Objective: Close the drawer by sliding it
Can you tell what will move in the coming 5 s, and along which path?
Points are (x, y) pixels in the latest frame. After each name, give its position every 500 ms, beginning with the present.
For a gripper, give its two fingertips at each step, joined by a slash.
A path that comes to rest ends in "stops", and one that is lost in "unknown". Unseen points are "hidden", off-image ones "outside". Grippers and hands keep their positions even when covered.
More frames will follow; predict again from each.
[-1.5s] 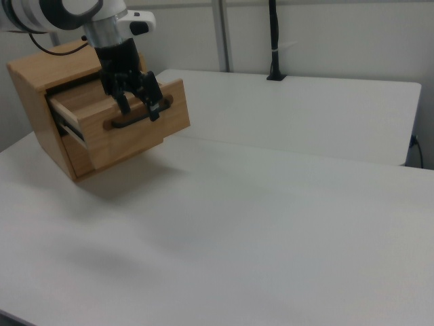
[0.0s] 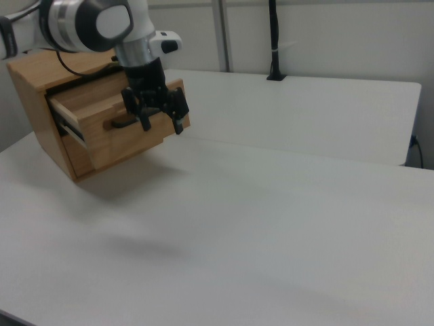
wooden drawer with dark handle: (123, 117) (123, 117) (123, 117) (119, 115) (113, 110) (107, 105) (102, 100) (97, 96) stops
gripper: (179, 132)/(149, 129) (176, 136)/(171, 134) (168, 138)/(168, 138) (165, 145)/(165, 145) (153, 140)/(153, 140) (141, 130)/(141, 130) (133, 115)/(133, 115) (119, 108)/(119, 108) (115, 108)/(115, 108) (125, 103)/(125, 103) (141, 113)/(141, 113)

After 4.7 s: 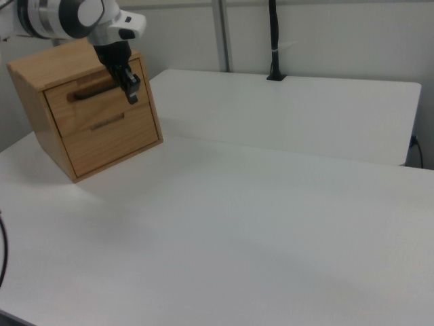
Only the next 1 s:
gripper: (134, 102)/(134, 102) (139, 119)/(139, 118) (147, 125)/(126, 120)

